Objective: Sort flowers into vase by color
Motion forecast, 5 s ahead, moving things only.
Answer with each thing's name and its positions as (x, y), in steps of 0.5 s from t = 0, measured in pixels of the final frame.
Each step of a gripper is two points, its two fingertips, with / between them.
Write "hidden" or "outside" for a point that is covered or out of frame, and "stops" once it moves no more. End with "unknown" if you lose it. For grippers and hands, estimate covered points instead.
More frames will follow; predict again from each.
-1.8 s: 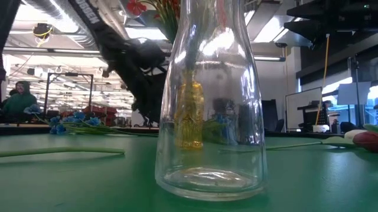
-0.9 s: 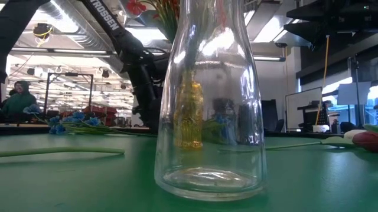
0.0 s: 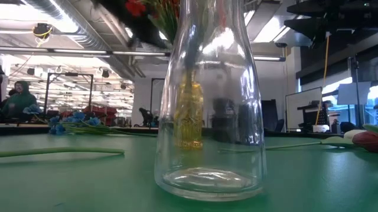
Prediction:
robot's left gripper: (167, 48)/(167, 48) outside outside outside outside outside outside outside outside outside outside
robot's right gripper: (287, 7)/(284, 21) outside outside outside outside outside outside outside outside outside outside

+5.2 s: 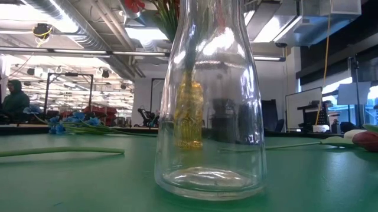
clear glass vase: (211, 109) (211, 109) (211, 109) (211, 109) (211, 109) (211, 109) (211, 109) (215, 109) (222, 108) stops
blue flower with dark green stem: hidden hidden hidden hidden hidden hidden hidden hidden (232, 51) (213, 78) (196, 85)

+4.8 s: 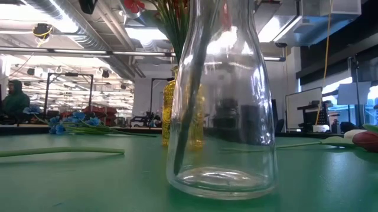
red tulip: (367, 140) (367, 140) (367, 140) (367, 140) (367, 140) (366, 140) (366, 140) (366, 140) (336, 80) (307, 20) hidden
robot's left gripper: outside outside outside (122, 15)/(122, 3) (122, 15)/(122, 2) (122, 15)/(122, 3) (122, 15)/(122, 3) (122, 15)/(122, 3) (122, 15)/(122, 3) (124, 10)/outside (125, 9)/outside
robot's right gripper: outside outside (341, 1)/(313, 38) (329, 45)/(316, 58) (346, 99)/(349, 112) outside outside outside outside (301, 14)/(301, 14) outside

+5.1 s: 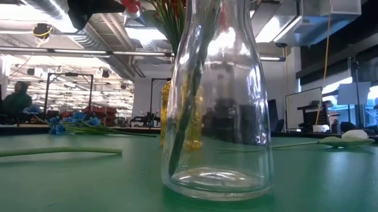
red tulip: hidden hidden (171, 15) (169, 22) (169, 25) (169, 26) (169, 28) stops
robot's left gripper: (125, 9)/outside (125, 9)/outside (125, 9)/outside (124, 8)/outside (124, 8)/outside (124, 8)/outside (124, 8)/outside (124, 8)/outside outside outside outside

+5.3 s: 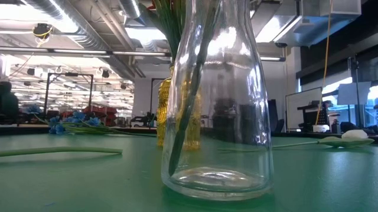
red tulip: (168, 29) (168, 29) (168, 29) (168, 29) (168, 29) (168, 29) (168, 29) (171, 32) (174, 34) stops

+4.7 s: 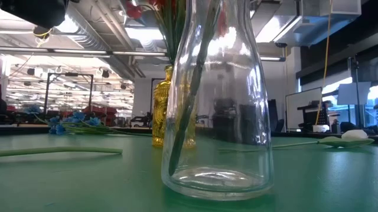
long light green flower stem: (61, 150) (61, 150) (61, 150) (61, 150) (61, 150) (61, 150) (61, 150) (61, 150) (61, 150) (63, 147) (66, 141)
robot's left gripper: outside outside outside (185, 0)/outside (167, 13)/(172, 10) (141, 10)/(149, 6) outside (51, 64)/(26, 37) outside outside outside
robot's right gripper: outside outside outside outside outside outside outside outside/(290, 13) (317, 13)/(303, 32) (315, 13)/(302, 32) (313, 13)/(301, 32)

